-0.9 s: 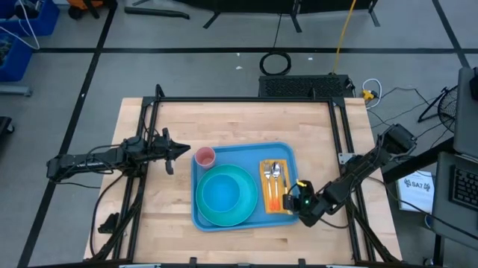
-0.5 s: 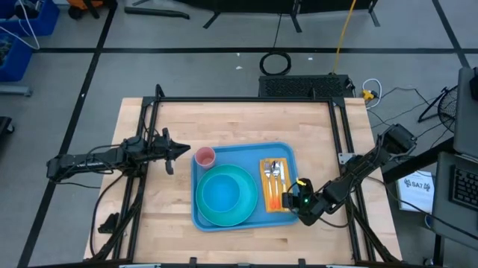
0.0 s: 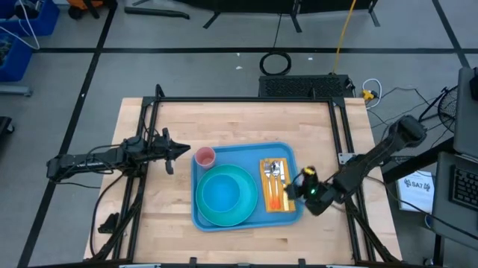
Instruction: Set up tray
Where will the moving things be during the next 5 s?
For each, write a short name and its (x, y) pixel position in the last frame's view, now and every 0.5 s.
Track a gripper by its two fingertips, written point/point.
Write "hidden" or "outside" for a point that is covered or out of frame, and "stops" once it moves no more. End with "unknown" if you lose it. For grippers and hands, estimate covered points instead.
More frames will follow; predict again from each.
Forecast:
robot's right gripper: (283, 189)/(290, 189) (308, 137)/(315, 132) (319, 129)/(326, 126) (303, 134)/(308, 128) (299, 136)/(301, 130) stops

